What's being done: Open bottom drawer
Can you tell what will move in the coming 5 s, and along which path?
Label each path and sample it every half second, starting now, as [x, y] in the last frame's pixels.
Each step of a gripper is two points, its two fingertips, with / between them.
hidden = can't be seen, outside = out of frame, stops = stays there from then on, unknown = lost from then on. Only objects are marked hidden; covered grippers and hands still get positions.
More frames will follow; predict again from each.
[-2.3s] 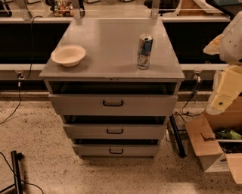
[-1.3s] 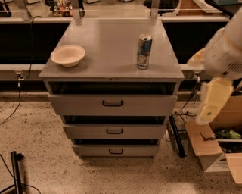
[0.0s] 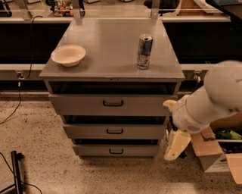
white robot gripper with yellow fingers: [163, 104]/[168, 159] [162, 113]/[162, 166] [160, 122]/[157, 174] [149, 139]/[150, 187] [143, 143]/[145, 189] [146, 140]/[145, 186] [144, 138]/[145, 180] [142, 137]/[144, 177] [140, 140]/[144, 178] [138, 143]/[143, 179] [139, 144]/[144, 178]

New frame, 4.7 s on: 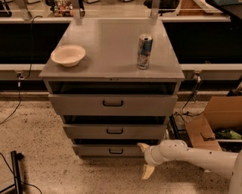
gray drawer with black handle: [116, 149] [116, 149] [116, 149] [116, 149] [116, 149] [116, 149] [116, 149] [116, 149] [116, 149] [116, 152] [115, 155]
white robot gripper with yellow fingers: [138, 144]/[143, 179] [140, 144]/[144, 178] [142, 145]/[145, 177] [143, 145]/[146, 176] [144, 144]/[147, 174] [143, 142]/[146, 170] [143, 140]/[146, 167] [142, 142]/[144, 163] [141, 143]/[142, 163] [138, 149]/[140, 168] [132, 159]/[135, 175]

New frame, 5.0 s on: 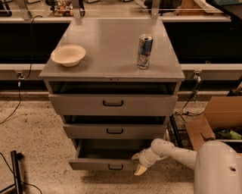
white robot gripper with yellow fingers: [132, 159]/[135, 175] [126, 153]/[132, 177] [125, 144]/[132, 176] [129, 143]/[133, 172] [130, 148]/[132, 165] [131, 153]/[131, 158] [131, 155]/[132, 157] [132, 155]/[133, 158] [133, 157]/[133, 159] stops

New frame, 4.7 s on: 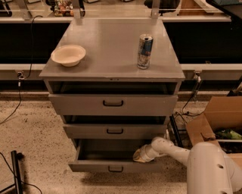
gray drawer with black handle: [115, 156] [115, 156] [115, 157] [115, 158] [115, 159] [115, 159] [115, 159] [115, 159] [115, 159] [115, 160] [115, 161]
white robot gripper with yellow fingers: [133, 158]/[134, 160] [133, 158]/[134, 160] [134, 157]/[134, 161] [134, 157]/[134, 163] [134, 156]/[135, 165] [133, 159]/[134, 163] [133, 161]/[133, 163] [132, 161]/[132, 163] [130, 159]/[130, 161] [129, 163]/[130, 165] [128, 166]/[129, 169]

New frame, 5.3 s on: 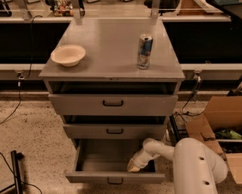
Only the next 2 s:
white robot gripper with yellow fingers: [127, 169]/[129, 171] [128, 173]/[129, 175] [127, 178]/[129, 180] [127, 175]/[128, 177] [130, 171]/[131, 173]

